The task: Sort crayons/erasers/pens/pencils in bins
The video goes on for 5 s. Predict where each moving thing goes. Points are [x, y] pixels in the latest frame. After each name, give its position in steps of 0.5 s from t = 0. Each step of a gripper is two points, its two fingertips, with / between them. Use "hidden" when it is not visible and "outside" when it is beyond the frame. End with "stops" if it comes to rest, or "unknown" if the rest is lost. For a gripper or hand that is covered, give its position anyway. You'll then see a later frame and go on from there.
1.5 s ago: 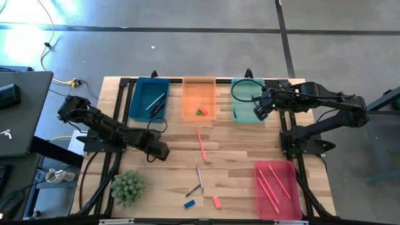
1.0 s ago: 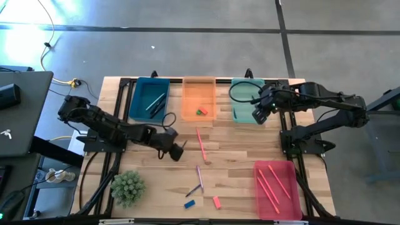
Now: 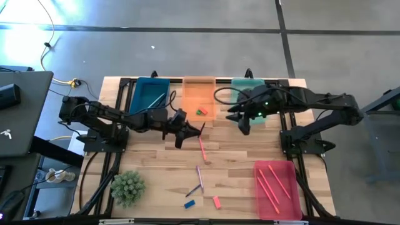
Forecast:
dark crayon: [202, 130] [203, 127] [204, 123] [205, 121] [206, 121] [219, 114] hidden hidden hidden hidden hidden
robot's left gripper: [201, 133]/[201, 133] [203, 130]/[203, 131] [205, 125]/[205, 126] [205, 122]/[205, 123] [205, 122]/[205, 124] [204, 118]/[203, 124] [201, 112]/[202, 118] [198, 114]/[200, 119] [191, 120]/[193, 125] [185, 126]/[187, 130] [182, 128]/[185, 132]
robot's right gripper: [227, 117]/[228, 112] [209, 123]/[211, 117] [205, 122]/[207, 116] [204, 117]/[205, 116] [204, 118]/[204, 118] [216, 115]/[216, 115] [239, 101]/[239, 100] [246, 103]/[246, 103] [248, 110]/[248, 109] [249, 108]/[250, 108] [248, 109]/[252, 107]

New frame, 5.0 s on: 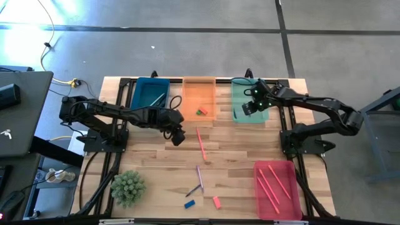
robot's left gripper: [182, 128]/[185, 132] [178, 129]/[181, 134] [176, 125]/[178, 130] [174, 123]/[175, 128] [171, 124]/[173, 129] [159, 129]/[163, 132] [158, 128]/[162, 132] [162, 127]/[165, 131] stops
robot's right gripper: [248, 109]/[252, 107] [234, 103]/[238, 101] [228, 106]/[232, 103] [218, 121]/[222, 118] [216, 132]/[220, 128] [218, 154]/[222, 151] [222, 170]/[226, 166] [213, 182]/[219, 178] [197, 188]/[201, 187] [206, 189]/[211, 186] [212, 197]/[217, 194]

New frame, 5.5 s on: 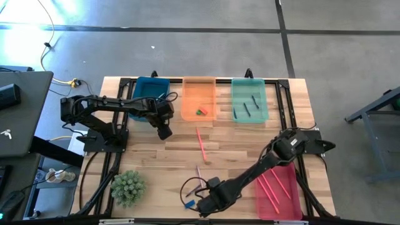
robot's left gripper: [164, 126]/[166, 131] [164, 130]/[166, 134] [159, 127]/[161, 131] [153, 125]/[155, 130] [152, 125]/[154, 130] [151, 126]/[153, 131] [150, 126]/[152, 131] [150, 126]/[151, 131] [150, 126]/[152, 131] [153, 124]/[155, 128] [152, 122]/[155, 126]
robot's right gripper: [214, 204]/[223, 200] [213, 204]/[221, 200] [216, 203]/[223, 201] [219, 201]/[222, 201] [216, 200]/[218, 199] [200, 194]/[202, 193] [196, 170]/[198, 169] [200, 138]/[203, 136] [201, 109]/[202, 107] [199, 101]/[200, 100] [199, 108]/[200, 106]

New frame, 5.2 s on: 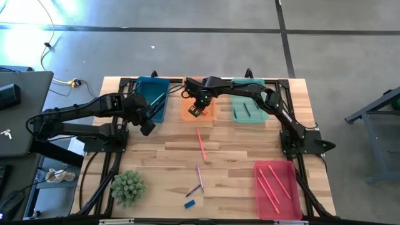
robot's left gripper: [152, 122]/[155, 126] [153, 123]/[155, 127] [159, 122]/[161, 129] [168, 124]/[169, 131] [171, 124]/[171, 132] [170, 134]/[169, 143] [179, 142]/[177, 151] [186, 139]/[184, 150] [198, 127]/[196, 138] [206, 136]/[202, 146] [210, 147]/[205, 155]
robot's right gripper: [199, 108]/[200, 106] [202, 106]/[206, 101] [208, 99]/[212, 94] [217, 104]/[221, 99] [218, 111]/[222, 107] [219, 122]/[224, 118] [220, 116]/[225, 111] [232, 97]/[237, 92] [244, 106]/[249, 101] [246, 113]/[251, 108] [246, 113]/[250, 108]

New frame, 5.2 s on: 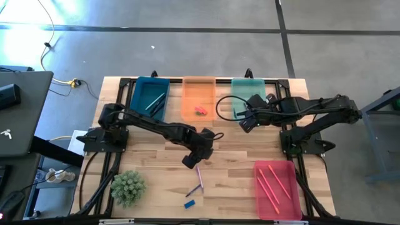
pink pencil: hidden hidden hidden hidden hidden hidden hidden hidden [229, 148] [238, 144] [248, 141]
robot's left gripper: [209, 149]/[204, 158] [208, 152]/[202, 159] [207, 153]/[201, 161] [204, 155]/[200, 159] [201, 157]/[201, 158] [202, 158]/[201, 158] [206, 154]/[206, 155] [223, 154]/[222, 154] [242, 149]/[241, 149] [253, 143]/[253, 143] [258, 136]/[258, 137]
robot's right gripper: [245, 112]/[250, 108] [245, 112]/[250, 108] [245, 111]/[250, 108] [245, 111]/[250, 108] [245, 111]/[250, 108] [245, 112]/[250, 108] [252, 110]/[256, 106] [258, 118]/[261, 113] [264, 129]/[265, 123] [269, 136]/[269, 130] [271, 141]/[270, 134]

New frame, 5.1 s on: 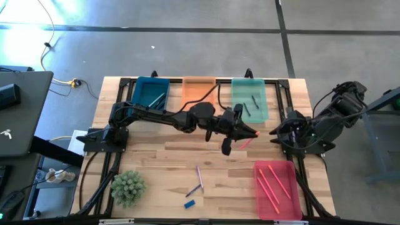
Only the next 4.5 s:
pink pencil: [250, 141] [251, 140] [251, 139] [251, 139] [251, 140] [252, 140] [252, 141] [255, 140] [259, 139] [267, 143]
robot's left gripper: [258, 135]/[258, 136] [258, 134]/[258, 134] [258, 133]/[258, 133] [258, 133]/[258, 133] [258, 133]/[258, 134] [258, 133]/[258, 135] [259, 131]/[257, 136] [259, 131]/[257, 139] [258, 134]/[256, 141] [250, 125]/[249, 132]
robot's right gripper: [271, 141]/[270, 135] [265, 145]/[264, 137] [256, 143]/[256, 132] [248, 143]/[250, 133] [247, 139]/[247, 139] [247, 140]/[247, 140] [247, 140]/[247, 140] [249, 140]/[250, 140] [256, 138]/[256, 137] [264, 143]/[264, 142]

